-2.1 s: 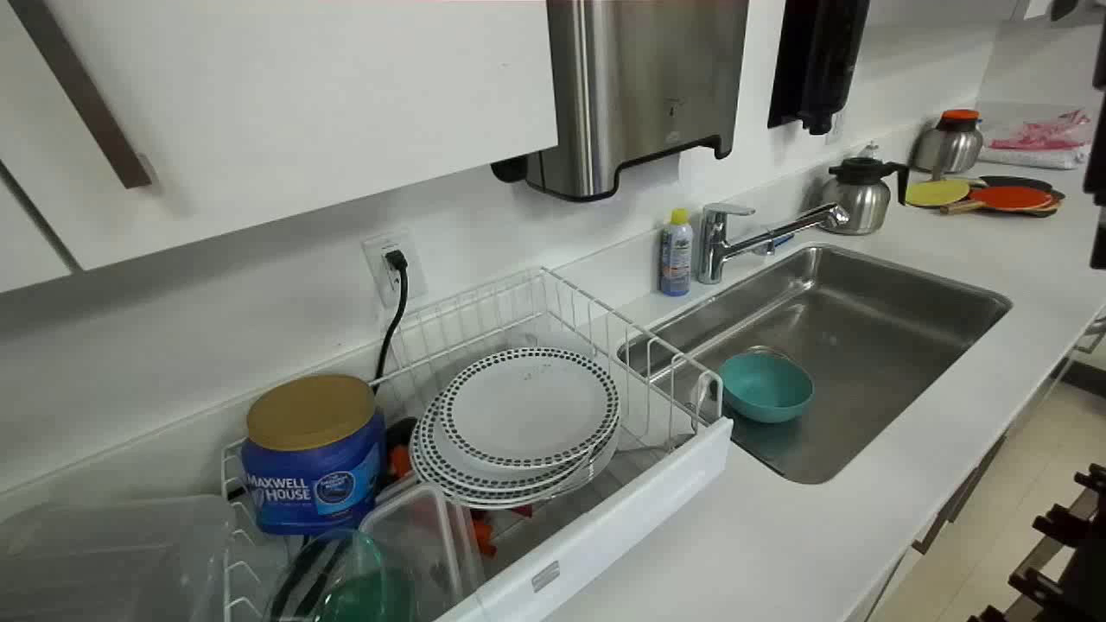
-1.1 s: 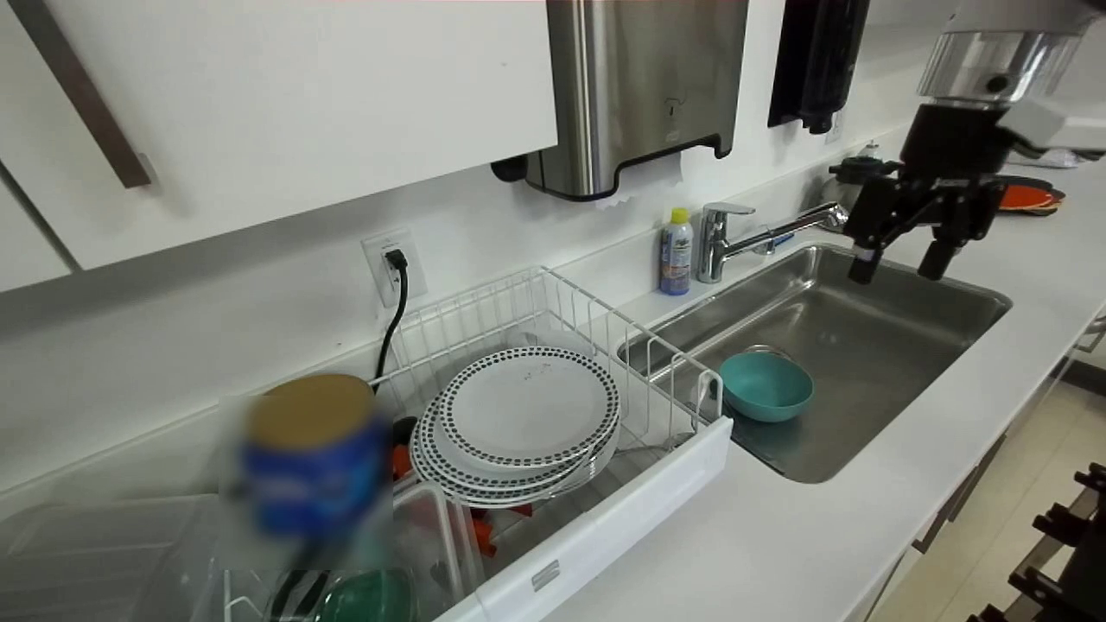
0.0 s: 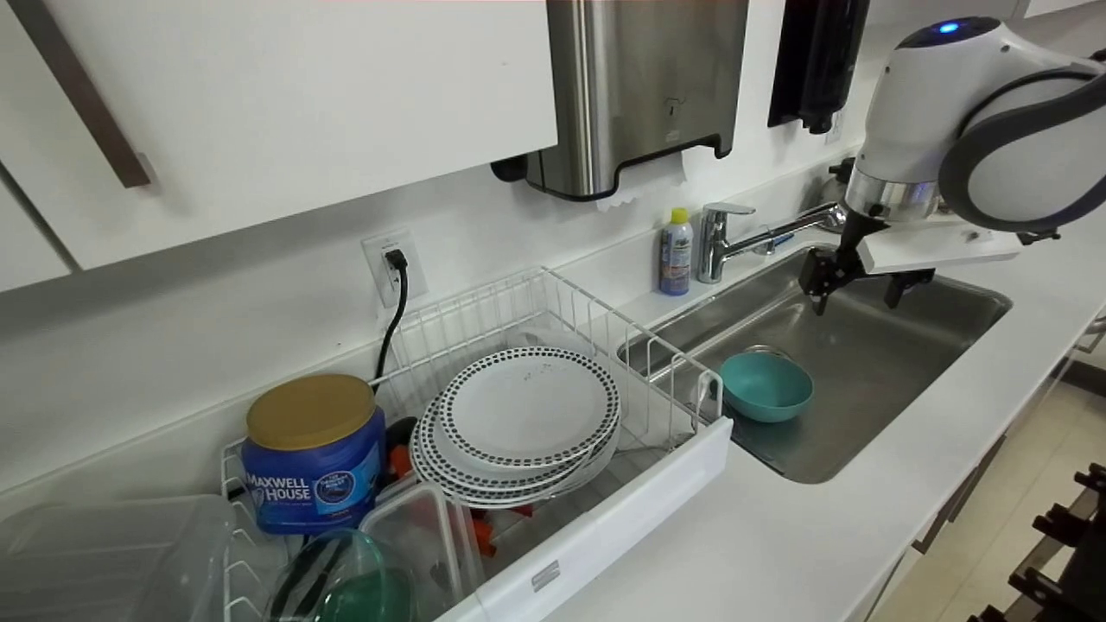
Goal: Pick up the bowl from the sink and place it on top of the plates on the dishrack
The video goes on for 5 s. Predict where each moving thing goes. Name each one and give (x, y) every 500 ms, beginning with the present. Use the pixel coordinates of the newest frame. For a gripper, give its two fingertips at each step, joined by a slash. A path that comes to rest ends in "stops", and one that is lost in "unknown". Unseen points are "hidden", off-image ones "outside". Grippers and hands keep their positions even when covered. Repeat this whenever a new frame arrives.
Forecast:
teal bowl: (764, 387) (764, 387) (764, 387) (764, 387) (763, 387) (758, 387) (752, 380) (760, 367) (787, 335) (819, 296) (820, 266)
gripper: (884, 304)/(819, 311) (856, 320)/(798, 326) (830, 347)/(780, 353) (829, 363)/(779, 366) (829, 381)/(787, 382) (808, 384)/(794, 384) (799, 375)/(796, 375) (808, 358)/(806, 358) (841, 323)/(838, 323) (874, 281)/(871, 281) (876, 238)/(873, 238)

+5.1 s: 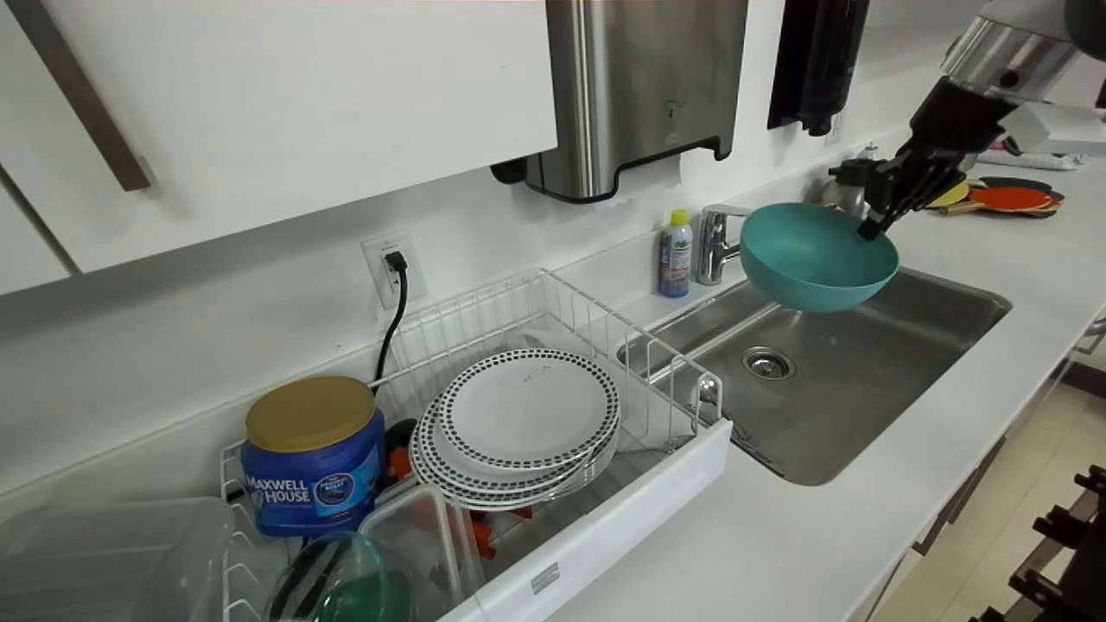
teal bowl: (819, 257) (772, 270) (726, 278) (705, 280) (645, 292) (591, 310) (558, 333) (535, 364) (518, 381) (510, 387) (512, 397)
gripper: (868, 233)/(865, 234) (801, 238)/(799, 238) (774, 247)/(772, 248) (762, 248)/(759, 249) (698, 266)/(696, 266) (645, 279)/(643, 280) (610, 297)/(608, 299) (582, 333)/(579, 334) (566, 344)/(564, 346) (558, 345)/(556, 346) (559, 355)/(557, 357)

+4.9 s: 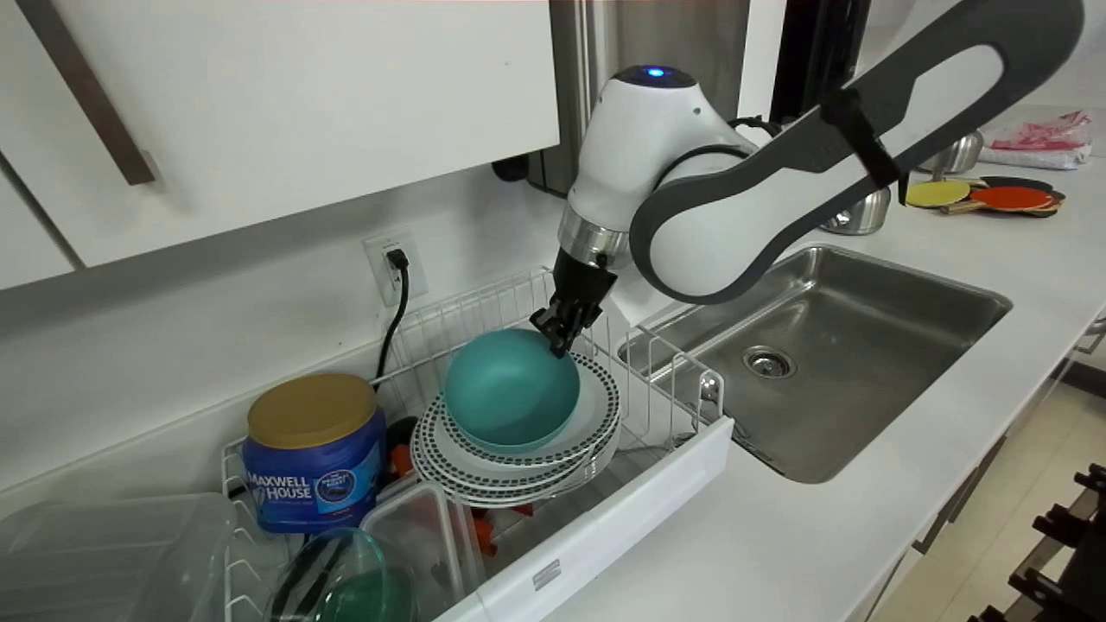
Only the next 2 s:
gripper: (559, 350)/(557, 351) (560, 361)/(552, 365) (569, 340)/(535, 357) (580, 317)/(532, 332) (602, 282)/(553, 291)

